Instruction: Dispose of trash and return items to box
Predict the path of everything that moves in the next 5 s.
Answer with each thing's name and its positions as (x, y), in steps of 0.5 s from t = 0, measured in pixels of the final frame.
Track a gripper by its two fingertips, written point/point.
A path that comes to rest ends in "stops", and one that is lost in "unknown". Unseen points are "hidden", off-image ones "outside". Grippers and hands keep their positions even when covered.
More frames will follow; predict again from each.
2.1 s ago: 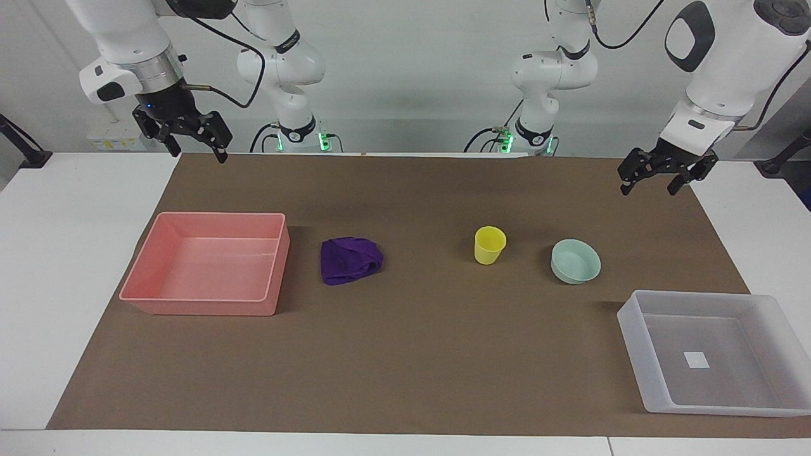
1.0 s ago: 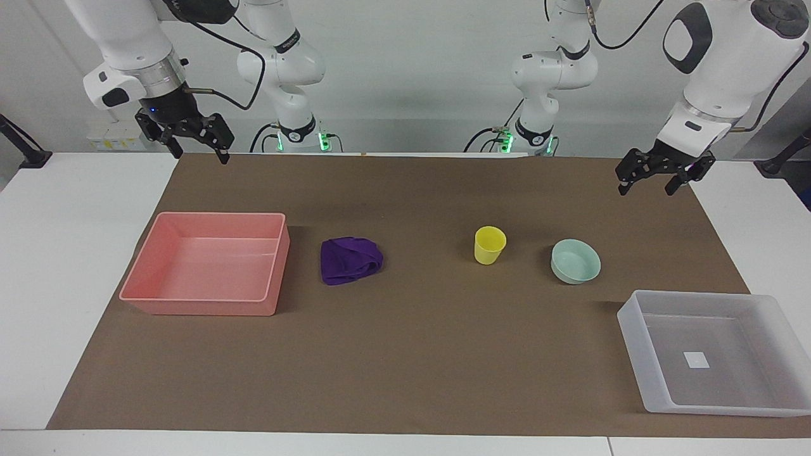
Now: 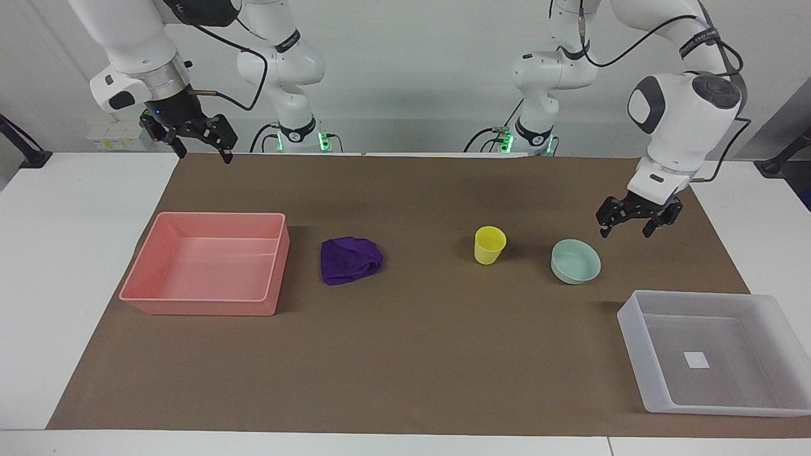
mint green bowl: (575, 261) (575, 261) (575, 261) (575, 261) (593, 262) (645, 276) (700, 313) (710, 347) (706, 358) stops
robot's left gripper: (605, 237)/(645, 236) (590, 260)/(626, 259) (579, 271)/(613, 270) (589, 273)/(599, 272) (618, 262)/(620, 262) (674, 276)/(676, 276) (730, 312)/(732, 312) (733, 348)/(735, 348) (725, 357)/(726, 356) (717, 357)/(731, 354) (703, 336)/(745, 331)
robot's right gripper: (184, 154)/(227, 159) (185, 155)/(227, 160) (191, 159)/(233, 164) (205, 180)/(246, 185) (243, 201)/(284, 202) (280, 227)/(321, 225) (315, 245)/(353, 240) (340, 260)/(375, 253) (347, 264)/(380, 255) (349, 264)/(371, 258) (361, 262)/(363, 261)

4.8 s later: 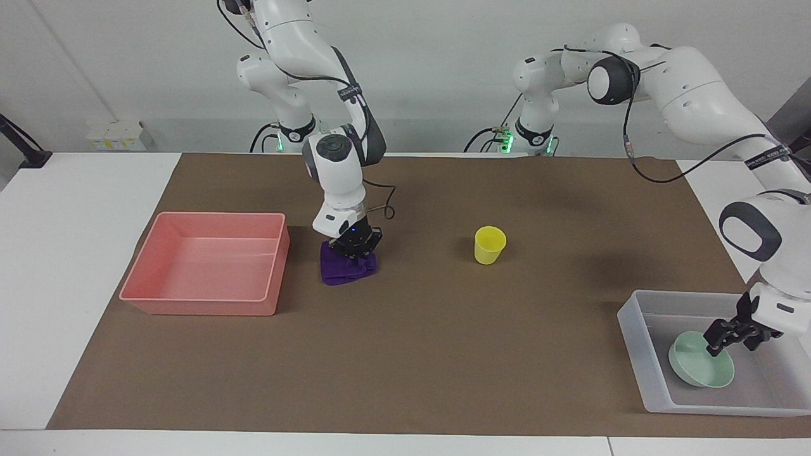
purple cloth: (347, 261) (353, 262) (357, 249) (345, 233) (300, 220) (261, 213) (218, 220) (216, 248) (223, 268) (226, 275) (228, 274)
yellow cup: (489, 244) (489, 244) (489, 244) (489, 244) (489, 244) (489, 244) (493, 250) (490, 251) (540, 259) (620, 271) (692, 295)
robot's left gripper: (716, 352)/(749, 346) (669, 299)/(712, 297) (586, 270)/(626, 270) (521, 260)/(558, 261) (498, 248)/(534, 251) (499, 251)/(520, 252) (508, 253)/(510, 253) (503, 251)/(504, 251) (552, 257)/(553, 257) (661, 264)/(662, 264) (744, 290)/(745, 289)
robot's right gripper: (357, 263)/(364, 261) (360, 254)/(362, 254) (356, 227)/(359, 227) (342, 207)/(345, 207) (298, 193)/(301, 193) (229, 186)/(232, 186) (196, 203)/(199, 203) (203, 230)/(206, 230) (215, 249)/(217, 249) (220, 266)/(222, 267) (211, 267)/(233, 268)

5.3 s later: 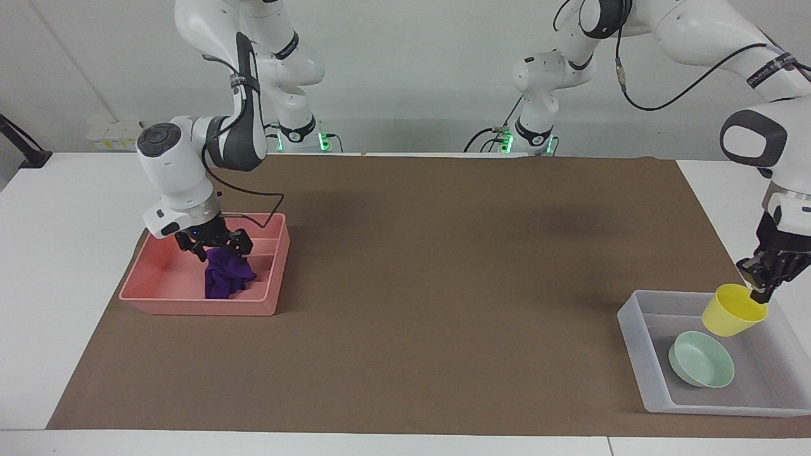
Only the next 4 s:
yellow cup: (732, 310) (750, 320) (747, 332) (722, 351) (712, 353) stops
robot's left gripper: (763, 299)/(765, 299) (782, 310)/(783, 309) (766, 331)/(767, 331) (745, 342)/(746, 342) (725, 344)/(742, 338) (706, 320)/(744, 314) (631, 254)/(674, 257) (624, 205)/(669, 209) (635, 186)/(681, 189)
robot's right gripper: (206, 259)/(242, 261) (205, 229)/(244, 233) (184, 188)/(227, 192) (170, 158)/(216, 160) (174, 166)/(220, 168) (175, 168)/(221, 169) (172, 161)/(219, 162) stops

